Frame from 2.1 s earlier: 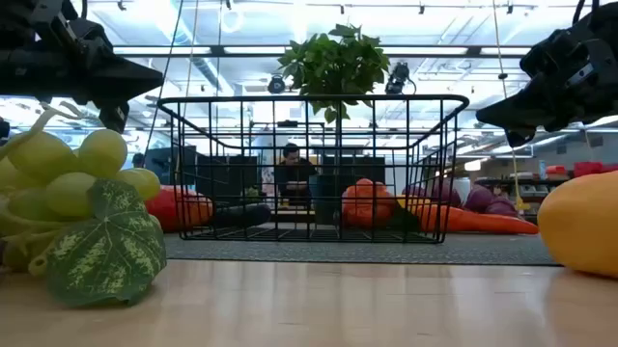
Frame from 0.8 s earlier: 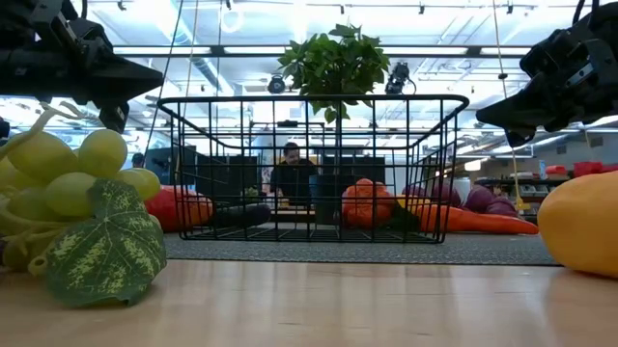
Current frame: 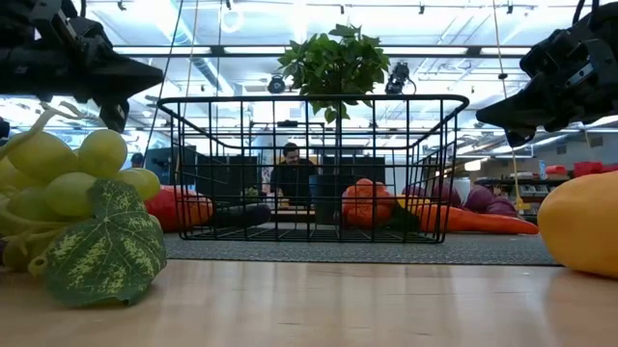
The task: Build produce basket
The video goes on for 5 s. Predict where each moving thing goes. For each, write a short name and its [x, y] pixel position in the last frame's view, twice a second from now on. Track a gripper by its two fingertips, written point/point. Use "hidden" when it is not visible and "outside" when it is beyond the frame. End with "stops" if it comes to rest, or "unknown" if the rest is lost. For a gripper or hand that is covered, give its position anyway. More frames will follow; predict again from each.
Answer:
carrot with green leaves: [463, 219] [463, 219] [463, 219] [463, 219] [463, 219] [463, 219] [462, 219] [453, 204] [437, 167] [422, 130] [397, 100]
robot's left gripper: [164, 77]/[162, 73] [165, 58]/[162, 50] [169, 69]/[158, 39] [179, 62]/[173, 36] [195, 77]/[196, 56] [186, 95]/[187, 75] [181, 102]/[182, 85] [178, 105]/[180, 90] [178, 105]/[179, 90] [174, 112]/[178, 94] [165, 112]/[172, 99]
robot's right gripper: [476, 118]/[475, 119] [464, 119]/[464, 120] [464, 113]/[463, 114] [461, 80]/[461, 81] [451, 60]/[451, 74] [451, 135]/[456, 145] [486, 214]/[490, 213] [486, 237]/[488, 233] [495, 226]/[496, 225] [477, 183]/[481, 184] [403, 97]/[405, 100]

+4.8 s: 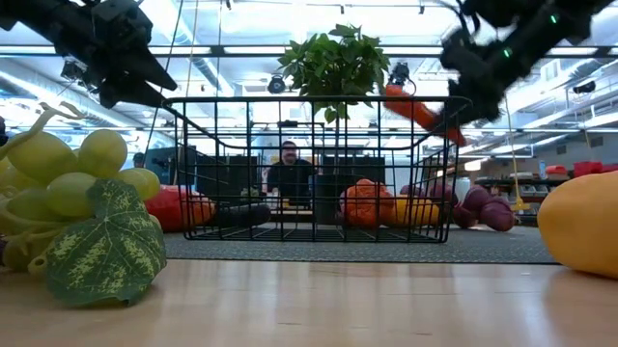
carrot with green leaves: [413, 108] [373, 87] [313, 188] [306, 214] stops
robot's left gripper: [170, 107]/[176, 89] [158, 122]/[168, 111] [155, 124]/[164, 115] [163, 116]/[171, 106] [191, 78]/[193, 63] [193, 93]/[193, 79] [186, 95]/[184, 78] [177, 108]/[180, 93] [175, 111]/[177, 96] stops
robot's right gripper: [428, 132]/[430, 134] [390, 109]/[391, 111] [383, 95]/[388, 108] [476, 138]/[494, 145] [520, 164]/[540, 172] [463, 147]/[477, 146] [448, 175]/[460, 174] [430, 175]/[440, 175] [427, 184]/[435, 182] [417, 217]/[421, 211] [405, 205]/[410, 199]

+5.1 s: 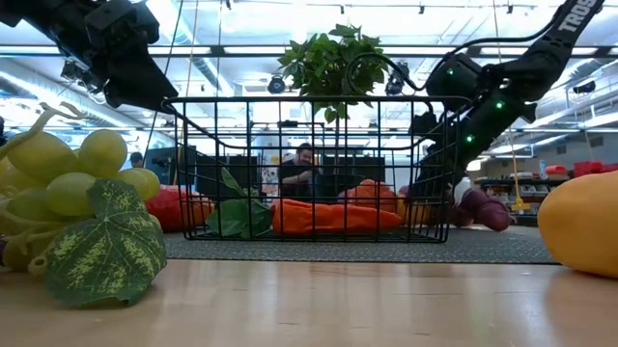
yellow mango: [410, 211] [410, 211] [410, 211] [423, 205] [410, 164] [387, 111] [352, 147] [326, 203] [317, 206] stops
robot's left gripper: [174, 111]/[177, 97] [176, 110]/[178, 95] [176, 109]/[178, 94] [178, 107]/[179, 92] [180, 105]/[183, 91] [181, 110]/[187, 95] [188, 101]/[194, 85] [191, 120]/[200, 107] [191, 132]/[198, 123] [193, 130]/[199, 121] [193, 128]/[199, 117]
robot's right gripper: [405, 202]/[409, 197] [401, 212]/[404, 206] [405, 216]/[409, 211] [416, 200]/[420, 196] [412, 146]/[419, 147] [383, 74]/[387, 81] [373, 73]/[380, 88] [412, 125]/[429, 127] [443, 154]/[466, 150] [457, 181]/[473, 175] [450, 219]/[464, 203]

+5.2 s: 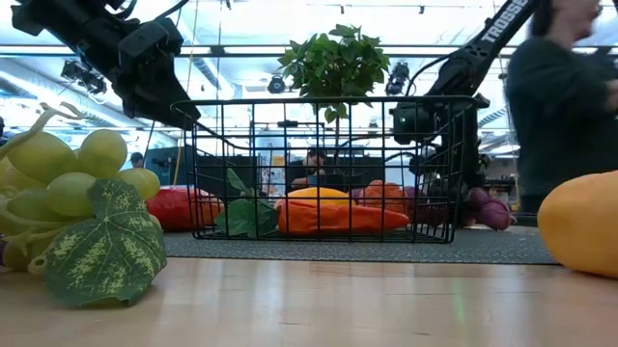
yellow mango: [317, 206] [317, 206] [317, 206] [317, 206] [317, 206] [317, 206] [317, 206] [329, 206] [343, 205] stops
bunch of purple onions: [438, 205] [438, 196] [431, 152] [418, 105] [395, 87] [369, 74] [344, 60] [320, 113] [307, 176] stops
orange bell pepper: [382, 203] [389, 203] [401, 204] [412, 205] [420, 206] [427, 208] [434, 209] stops
robot's left gripper: [193, 127]/[199, 117] [193, 127]/[199, 117] [193, 127]/[198, 118] [193, 127]/[198, 118] [193, 128]/[199, 117] [193, 128]/[199, 117] [192, 128]/[198, 117] [187, 127]/[190, 116] [183, 123]/[184, 111] stops
robot's right gripper: [456, 229]/[469, 212] [460, 220]/[469, 209] [464, 176]/[476, 172] [447, 129]/[461, 133] [410, 89]/[421, 101] [367, 79]/[378, 95] [350, 107]/[365, 122] [354, 105]/[374, 129] [359, 106]/[381, 127] [409, 138]/[434, 145] [425, 180]/[449, 178]

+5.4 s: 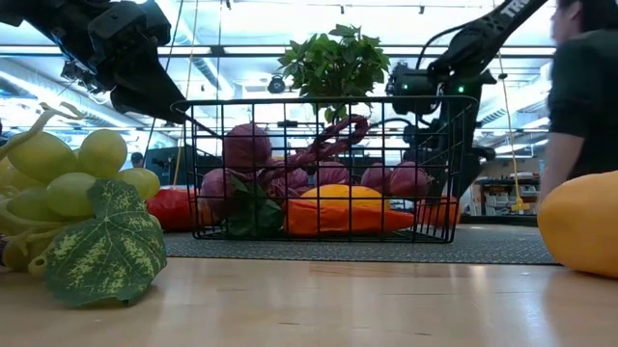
orange bell pepper: [436, 209] [436, 209] [433, 209] [420, 146] [407, 83] [352, 50] [345, 94] [357, 171] [380, 176] stops
robot's left gripper: [185, 121]/[188, 107] [184, 121]/[187, 109] [184, 121]/[187, 108] [184, 121]/[187, 108] [185, 121]/[190, 108] [184, 135]/[188, 127] [191, 125]/[196, 115] [182, 135]/[186, 126] [181, 137]/[183, 130] [150, 164]/[158, 158] [150, 176]/[162, 173]
robot's right gripper: [431, 207]/[455, 202] [430, 210]/[452, 204] [429, 209]/[446, 205] [433, 166]/[451, 168] [418, 75]/[432, 93] [359, 38]/[371, 63] [348, 67]/[363, 89] [347, 61]/[366, 90] [343, 45]/[359, 79] stops

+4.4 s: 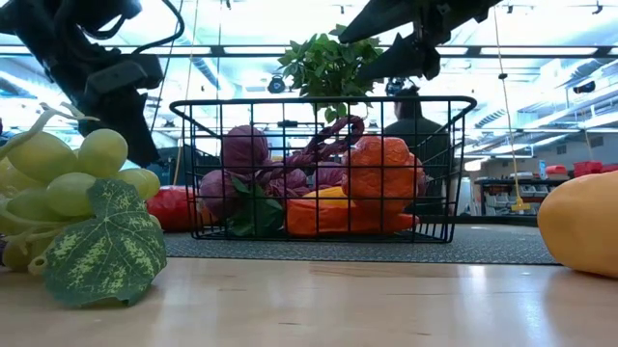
black wire basket: [323, 170] [323, 170] [323, 170] [323, 170] [328, 170] [330, 170] [330, 170] [350, 164] [385, 170] [381, 169] [378, 169]
carrot with green leaves: [321, 216] [321, 216] [321, 216] [321, 216] [324, 216] [326, 216] [326, 216] [335, 208] [386, 215] [382, 215] [378, 216]
yellow mango: [343, 205] [343, 205] [343, 205] [343, 205] [346, 206] [346, 206] [346, 206] [351, 200] [398, 206] [393, 206] [389, 206]
bunch of purple onions: [307, 176] [307, 176] [307, 176] [307, 176] [311, 177] [312, 177] [312, 177] [318, 169] [362, 186] [358, 186] [353, 186]
orange bell pepper: [380, 176] [380, 176] [380, 176] [380, 176] [388, 177] [415, 197] [415, 197] [421, 195] [469, 197] stops
red-orange mango: [183, 208] [183, 208] [195, 208] [195, 208] [195, 208] [193, 208] [193, 208] [192, 131] [225, 64] [249, 77] [273, 91]
robot's left gripper: [148, 165]/[157, 159] [150, 169]/[161, 162] [159, 196]/[173, 201] [181, 184]/[194, 186] [192, 182]/[208, 187] [183, 209]/[197, 220] [179, 211]/[188, 218] [178, 133]/[185, 130] [211, 79]/[212, 66] [282, 84]/[287, 75] [279, 113]/[281, 101]
robot's right gripper: [342, 42]/[358, 77] [342, 42]/[358, 77] [343, 41]/[358, 77] [345, 45]/[361, 80] [345, 46]/[361, 81] [348, 52]/[364, 85] [354, 60]/[370, 92] [362, 51]/[375, 87] [374, 59]/[386, 93] [428, 81]/[450, 108] [477, 119]/[508, 134]

